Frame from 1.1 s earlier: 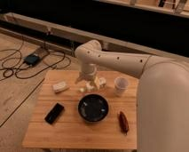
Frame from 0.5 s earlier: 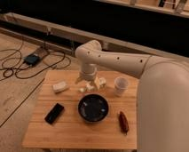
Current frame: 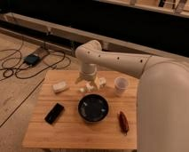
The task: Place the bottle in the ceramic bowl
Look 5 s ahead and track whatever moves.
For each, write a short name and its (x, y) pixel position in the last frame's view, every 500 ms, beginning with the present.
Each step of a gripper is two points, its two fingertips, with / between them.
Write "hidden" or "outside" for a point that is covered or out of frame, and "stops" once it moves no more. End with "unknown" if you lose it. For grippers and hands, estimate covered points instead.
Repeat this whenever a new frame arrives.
clear plastic bottle with white cap: (94, 85) (94, 85) (94, 85) (94, 85) (94, 85) (94, 85) (94, 85) (94, 84) (94, 83) (93, 81) (89, 84)
robot's right gripper: (96, 92)/(77, 87) (96, 92)/(77, 87) (96, 92)/(77, 87) (98, 92)/(81, 86) (99, 90)/(85, 82) (100, 89)/(86, 81) (99, 90)/(86, 83) (96, 89)/(90, 86) (93, 86)/(92, 85) (93, 83)/(92, 82) (89, 85)/(88, 85)

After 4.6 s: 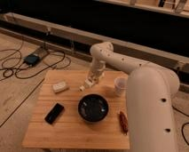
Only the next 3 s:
clear plastic bottle with white cap: (93, 80) (89, 85) (87, 93) (86, 101) (88, 106) (91, 108) (94, 109)
robot's right gripper: (92, 83)/(92, 82) (88, 87)/(87, 86) (87, 95)/(86, 94) (87, 104)/(84, 103) (94, 110)/(80, 105) (98, 111)/(80, 105) (97, 109)/(79, 102)

